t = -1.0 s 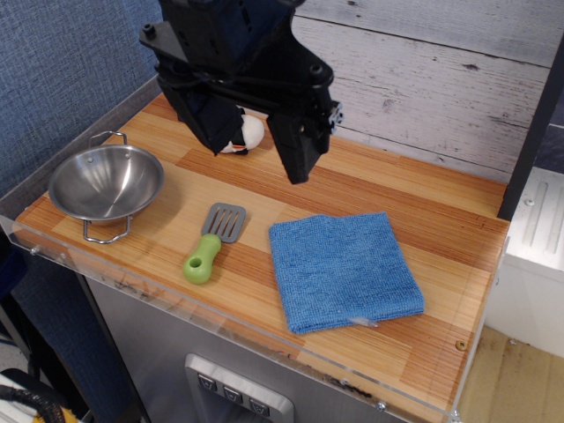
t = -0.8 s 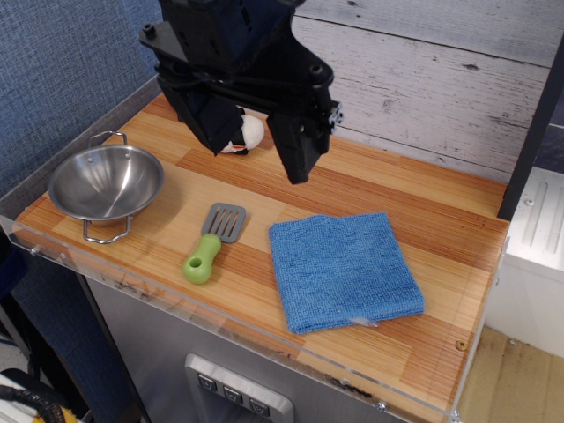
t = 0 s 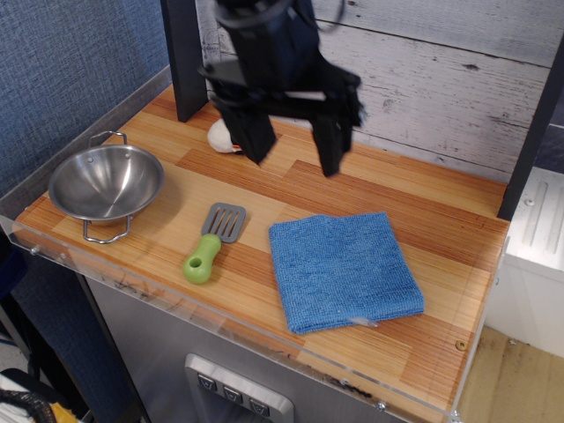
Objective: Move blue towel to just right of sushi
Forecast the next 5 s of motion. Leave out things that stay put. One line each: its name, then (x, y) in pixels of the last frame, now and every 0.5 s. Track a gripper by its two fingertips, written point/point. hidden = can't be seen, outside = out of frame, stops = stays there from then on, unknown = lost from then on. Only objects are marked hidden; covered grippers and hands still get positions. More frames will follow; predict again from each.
blue towel: (344, 271) (344, 271) (344, 271) (349, 260) (359, 226) (351, 186) (317, 164) (305, 169) stops
white sushi toy with black band: (235, 133) (235, 133) (235, 133) (235, 133) (235, 133) (235, 133) (229, 132) (219, 133) stops
black robot gripper: (258, 162)/(330, 174) (300, 226)/(368, 246) (306, 270)/(368, 293) (313, 260)/(373, 281) (325, 228)/(385, 243) (319, 189)/(376, 197) (287, 167)/(340, 170) (276, 171)/(330, 174) (270, 167)/(325, 167) (262, 105)/(324, 99) (252, 57)/(318, 48)

